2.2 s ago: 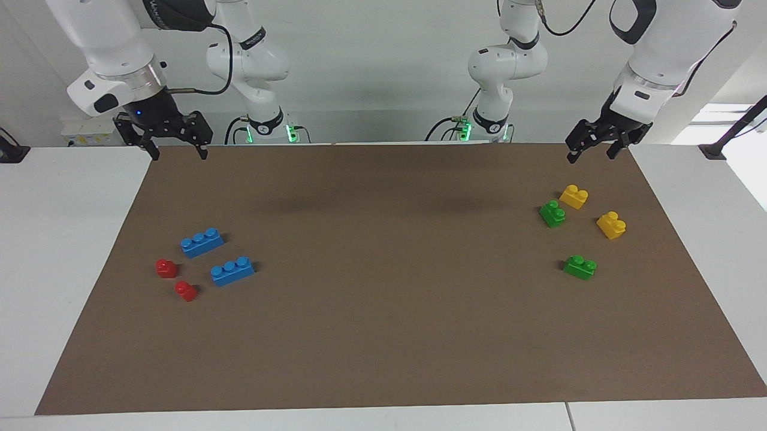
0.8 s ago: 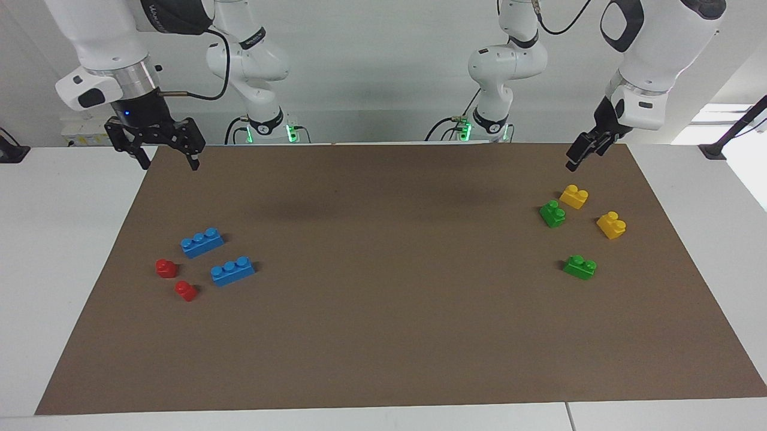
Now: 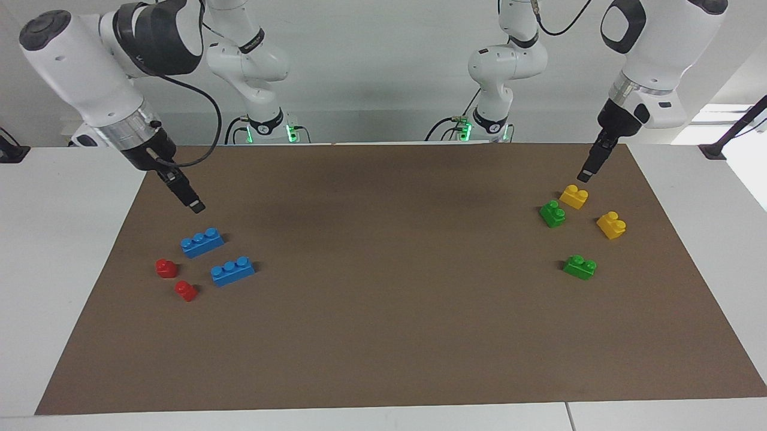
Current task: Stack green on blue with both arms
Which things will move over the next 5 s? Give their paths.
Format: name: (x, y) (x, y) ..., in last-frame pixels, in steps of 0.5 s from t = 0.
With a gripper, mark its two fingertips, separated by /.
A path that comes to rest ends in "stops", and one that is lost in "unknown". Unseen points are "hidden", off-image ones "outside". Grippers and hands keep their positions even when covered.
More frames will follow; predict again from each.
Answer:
robot's left gripper: (586, 180)/(596, 158) (601, 201)/(603, 178) (598, 231)/(598, 207) (598, 243)/(600, 218) (592, 256)/(594, 230) (596, 273)/(596, 246) (595, 281)/(595, 254) (591, 283)/(592, 256) (589, 283)/(589, 258) (587, 278)/(587, 268) (592, 280)/(593, 270)
robot's right gripper: (185, 189)/(200, 211) (198, 224)/(205, 253) (202, 243)/(204, 274) (205, 251)/(206, 283) (210, 261)/(213, 292) (218, 269)/(222, 297) (219, 268)/(224, 296) (221, 270)/(224, 298) (221, 275)/(223, 298) (223, 281)/(224, 293) (224, 282)/(226, 292)

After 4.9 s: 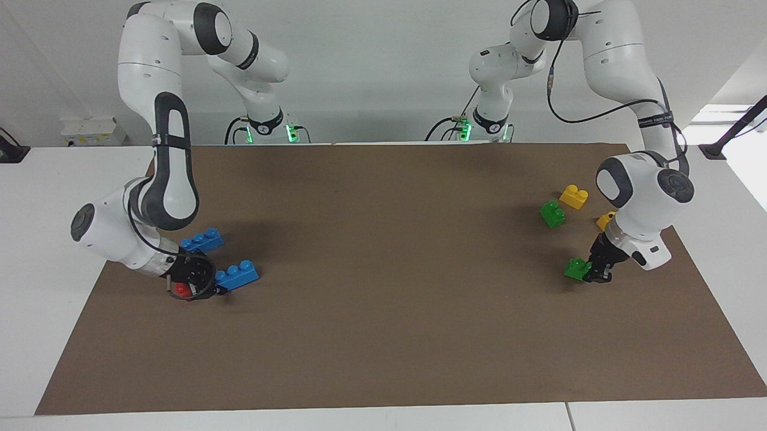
long blue brick: (237, 275) (263, 274) (315, 269) (356, 265) (369, 264) (376, 260) stops
green brick: (580, 269) (582, 248) (570, 227) (541, 224) (509, 222) (463, 220) (424, 221) (408, 225) (390, 241) (382, 245) (380, 245)
robot's left gripper: (589, 280)/(589, 270) (593, 261)/(593, 251) (582, 239)/(582, 228) (555, 233)/(552, 222) (522, 230)/(517, 219) (476, 228)/(472, 218) (433, 230)/(430, 220) (410, 237)/(406, 227) (397, 250)/(394, 241) (393, 253)/(389, 244) (389, 253)/(386, 244)
robot's right gripper: (223, 282)/(225, 292) (247, 283)/(249, 293) (304, 274)/(305, 285) (348, 269)/(348, 280) (353, 266)/(353, 277) (363, 260)/(362, 271) stops

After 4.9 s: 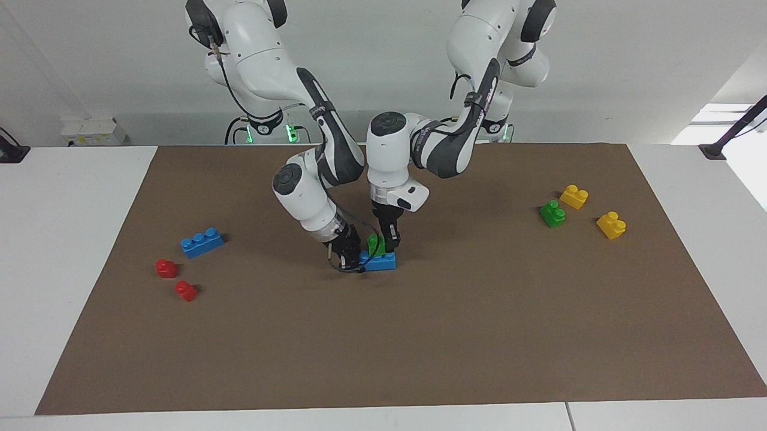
robot's left gripper: (389, 252)/(386, 243) (392, 255)/(389, 246) (392, 258)/(389, 249) (395, 264)/(392, 241) (417, 274)/(411, 249) (456, 281)/(448, 255) (485, 288)/(477, 262) (517, 291)/(513, 263) (554, 280)/(557, 252) (588, 259)/(602, 233) (608, 234)/(633, 213)
robot's right gripper: (363, 261)/(362, 271) (363, 261)/(362, 271) (363, 261)/(362, 271) (362, 261)/(362, 271) (362, 261)/(361, 272) (359, 254)/(358, 277) (358, 252)/(356, 280) (335, 258)/(330, 286) (285, 259)/(289, 286) (236, 248)/(259, 264) (204, 223)/(240, 229)

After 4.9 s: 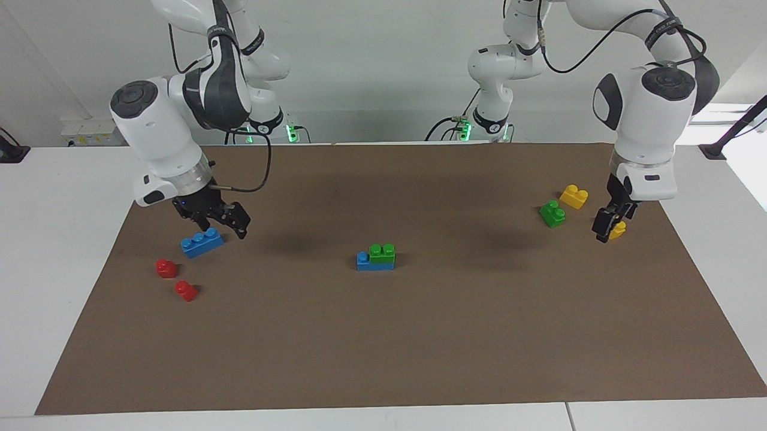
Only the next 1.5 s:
robot's left gripper: (606, 238)/(630, 216) (605, 213)/(638, 198) (583, 185)/(620, 181) (580, 184)/(617, 180)
robot's right gripper: (207, 228)/(242, 234) (192, 191)/(233, 190) (175, 167)/(218, 166) (164, 163)/(207, 164)

